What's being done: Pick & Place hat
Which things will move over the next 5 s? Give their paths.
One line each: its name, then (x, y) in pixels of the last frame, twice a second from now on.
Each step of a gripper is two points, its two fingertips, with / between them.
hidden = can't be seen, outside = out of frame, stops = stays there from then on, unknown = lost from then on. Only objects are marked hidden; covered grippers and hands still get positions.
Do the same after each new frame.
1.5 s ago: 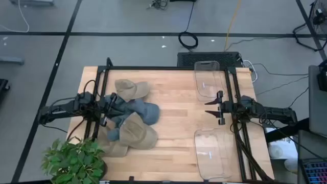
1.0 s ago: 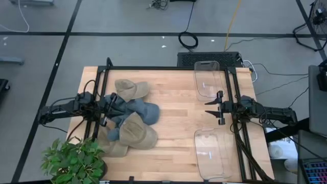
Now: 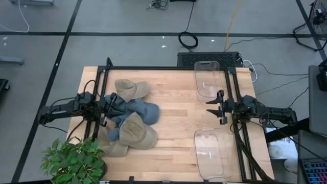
robot's left gripper: (125, 113)/(124, 115) (125, 113)/(124, 115) (125, 113)/(124, 115) (125, 113)/(124, 115) (122, 108)/(121, 110) (126, 99)/(126, 101) (118, 104)/(123, 109) (116, 111)/(119, 118) (117, 112)/(120, 117) (119, 115)/(121, 120) (120, 117)/(120, 117)
robot's right gripper: (206, 111)/(205, 105) (207, 109)/(206, 104) (206, 112)/(204, 107) (206, 107)/(205, 102) (206, 107)/(205, 102) (206, 104)/(205, 99) stops

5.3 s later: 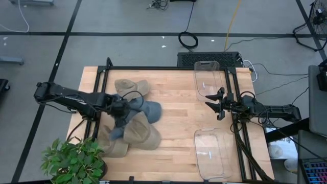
blue cap: (123, 122) (134, 105) (141, 102) (155, 102) (158, 101) (159, 101) (173, 86) (187, 71) (199, 65) (211, 64) (217, 64)
robot's left gripper: (124, 113)/(124, 113) (125, 100)/(125, 100) (135, 96)/(135, 96) (152, 95)/(152, 95) (155, 93)/(155, 93) (155, 93)/(155, 93) (157, 89)/(156, 91) (155, 83)/(155, 86) (165, 83)/(165, 86) (176, 78)/(176, 80) (173, 82)/(174, 84)
robot's right gripper: (204, 104)/(204, 99) (204, 104)/(204, 99) (203, 100)/(204, 95) (189, 102)/(190, 98) (173, 108)/(172, 103) (168, 108)/(168, 105) (170, 103)/(170, 103) (188, 86)/(188, 86) (201, 81)/(201, 81) (210, 81)/(210, 81) (220, 80)/(220, 80)

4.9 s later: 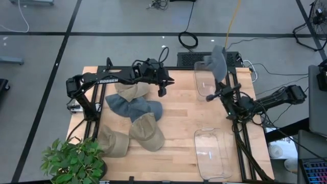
blue cap: (217, 63) (214, 67) (211, 71) (209, 78) (210, 84) (212, 83) (211, 83) (214, 83) (213, 84) (214, 85) (216, 86)
robot's right gripper: (217, 79)/(217, 79) (216, 85)/(216, 85) (213, 87)/(213, 87) (210, 86)/(212, 86) (206, 85)/(215, 82) (204, 81)/(214, 76) (209, 74)/(220, 70) (180, 98)/(184, 89) (204, 83)/(211, 77) (207, 81)/(212, 73) (213, 83)/(217, 77)

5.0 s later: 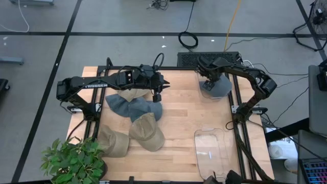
robot's right gripper: (213, 83)/(217, 77) (211, 81)/(211, 81) (214, 78)/(217, 74) (215, 80)/(219, 73) (217, 80)/(219, 76) (218, 75)/(218, 75) (210, 73)/(210, 73) (214, 71)/(214, 71) (212, 79)/(212, 79) (218, 77)/(218, 77) (211, 74)/(218, 73)

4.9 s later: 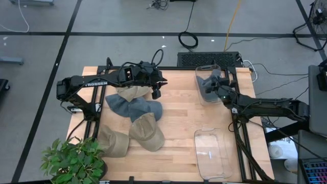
robot's left gripper: (167, 81)/(167, 83) (167, 81)/(167, 83) (167, 81)/(167, 83) (167, 81)/(167, 84) (161, 78)/(162, 81) (136, 81)/(136, 84) (124, 93)/(124, 96) (123, 96)/(123, 99) stops
robot's right gripper: (212, 76)/(217, 75) (207, 76)/(210, 74) (208, 86)/(208, 86) (207, 84)/(207, 84) (203, 83)/(203, 83) (194, 106)/(194, 106) (207, 110)/(207, 110) (208, 116)/(208, 116) stops

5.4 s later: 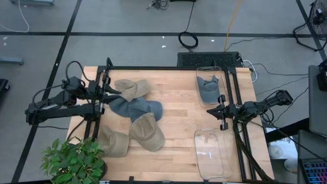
robot's left gripper: (123, 94)/(123, 97) (138, 99)/(137, 102) (135, 107)/(135, 111) (134, 109)/(133, 115) (135, 102)/(135, 108) stops

